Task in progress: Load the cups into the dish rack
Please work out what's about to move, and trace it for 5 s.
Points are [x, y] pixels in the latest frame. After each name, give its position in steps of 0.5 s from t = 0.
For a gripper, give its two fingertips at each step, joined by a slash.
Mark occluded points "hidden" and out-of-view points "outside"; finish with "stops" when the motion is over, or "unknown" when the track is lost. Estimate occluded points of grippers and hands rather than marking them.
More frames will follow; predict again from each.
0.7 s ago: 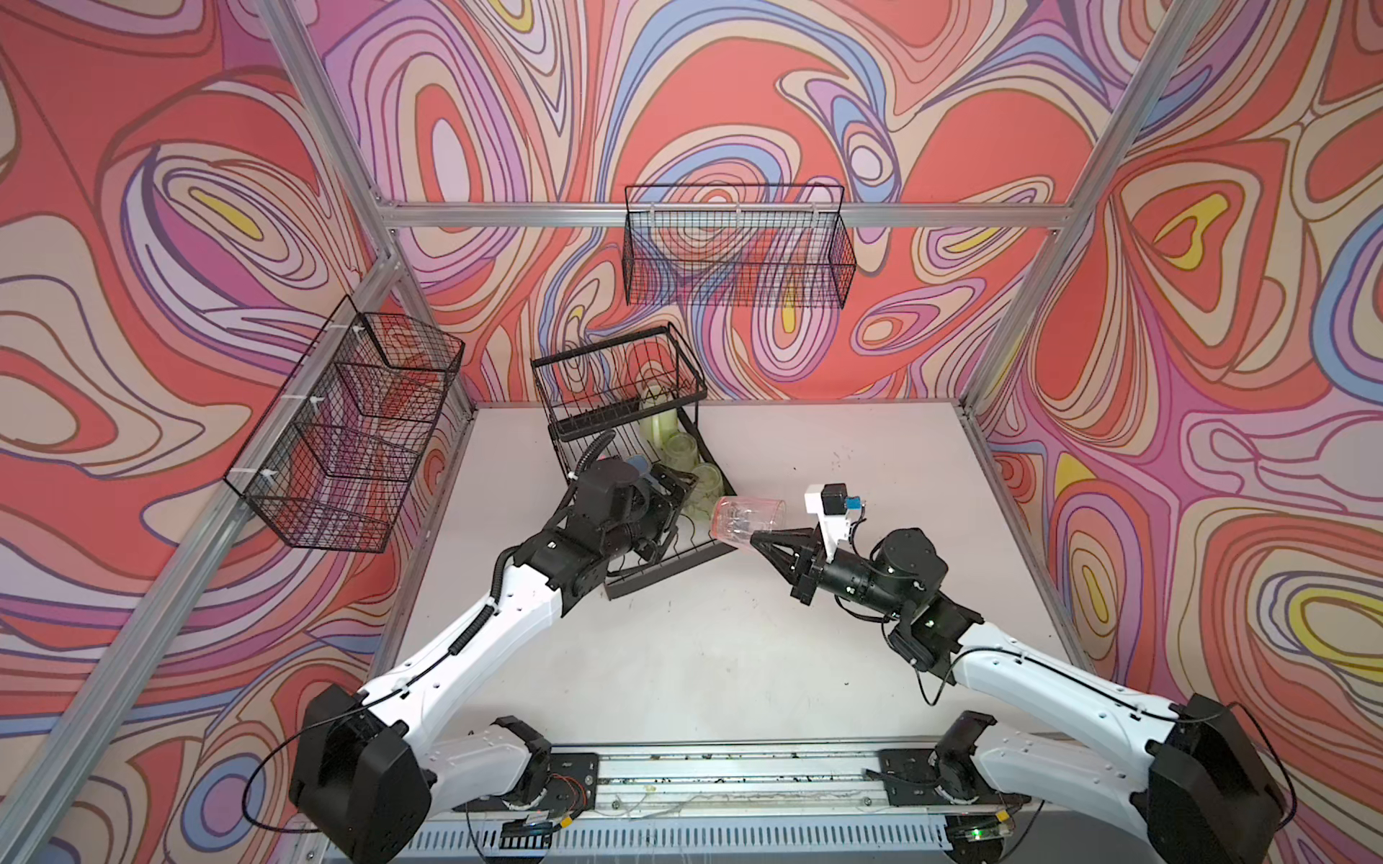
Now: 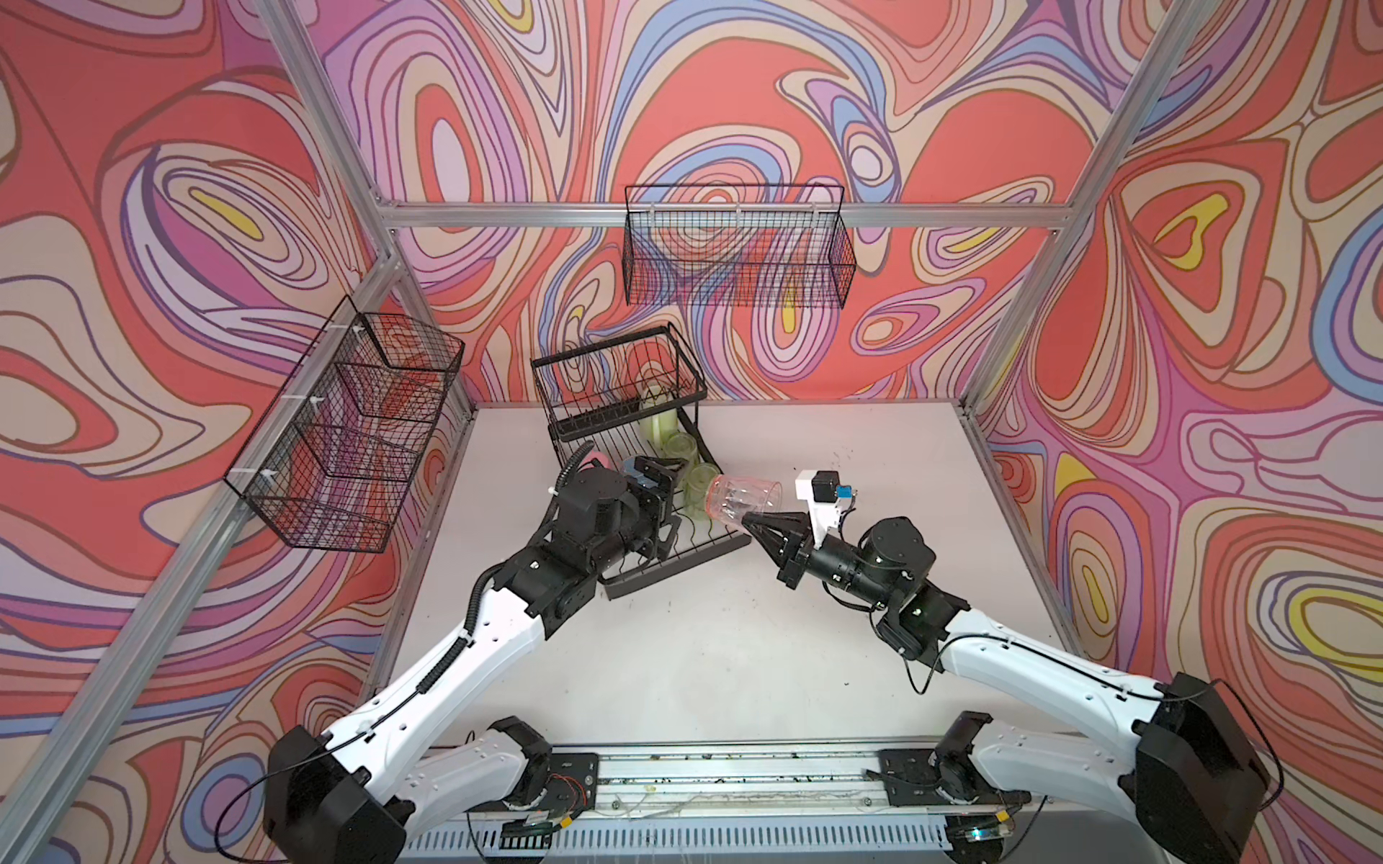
translucent pink cup: [741, 499] [740, 496] [739, 495] [737, 495] [725, 498] [713, 508] hidden hidden hidden hidden hidden
robot's left gripper: [679, 516]/[687, 462] [721, 514]/[729, 460] [730, 506]/[736, 462] [728, 500]/[734, 461] [713, 493]/[729, 459] [663, 487]/[693, 463] [608, 507]/[647, 487] [595, 515]/[635, 497] [597, 521]/[637, 505] stops
robot's right gripper: [744, 518]/[744, 518] [735, 513]/[735, 513] [733, 515]/[733, 515] [732, 513]/[732, 513] [728, 513]/[738, 502] [742, 509]/[755, 502] [759, 514]/[775, 508] [762, 518]/[777, 513] [761, 526]/[775, 520] stops

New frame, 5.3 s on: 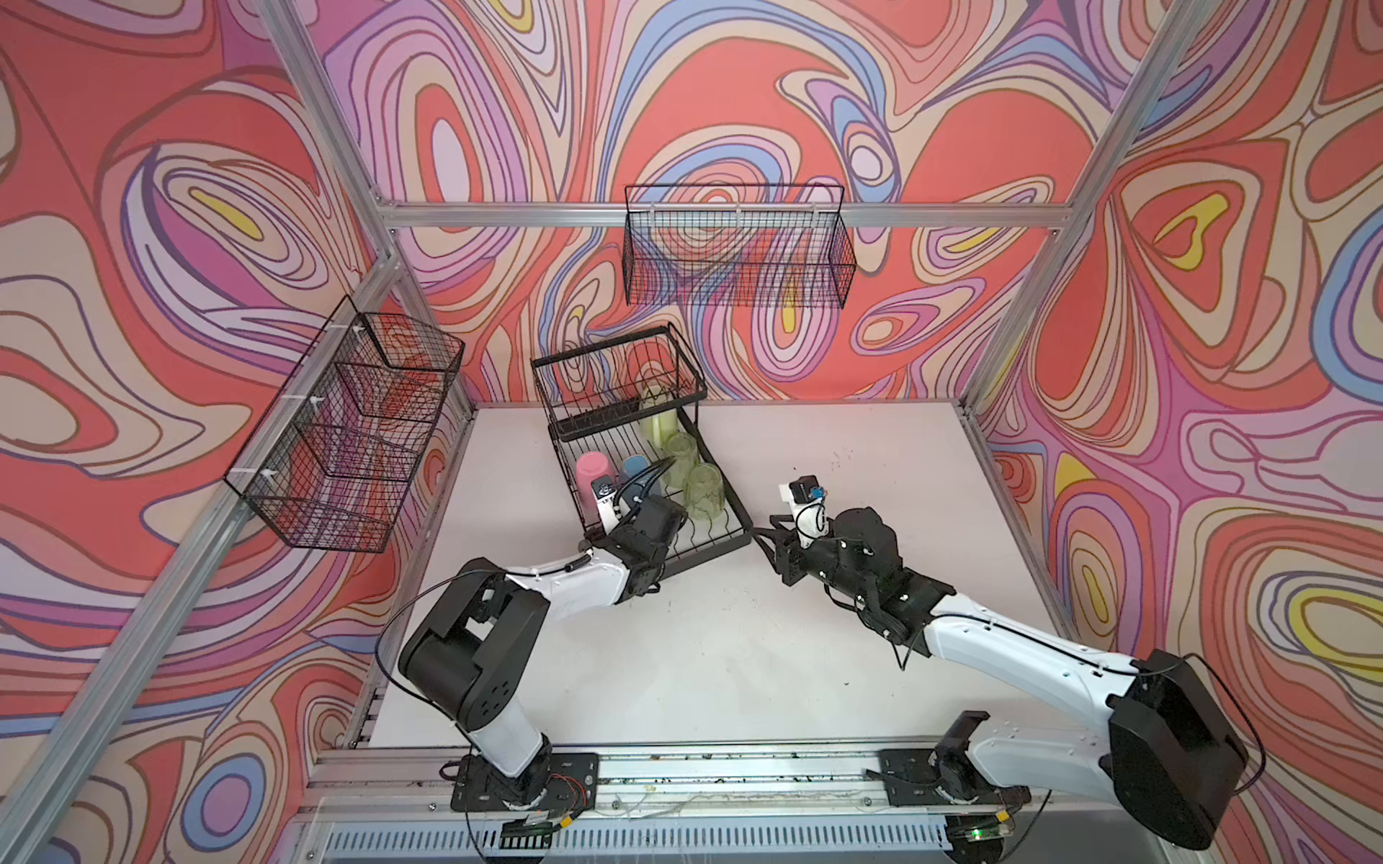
robot's left gripper: [597, 529]/[633, 511] [596, 532]/[641, 511] [596, 525]/[646, 505] [603, 498]/[659, 488] [508, 515]/[563, 487] [483, 565]/[533, 533] [503, 557]/[552, 535] [525, 530]/[575, 518] stops
robot's right gripper: [752, 531]/[768, 521] [759, 527]/[779, 516] [766, 527]/[793, 512] [807, 503]/[846, 496] [888, 489]/[933, 501] [895, 509]/[941, 521] [886, 500]/[931, 508] stops

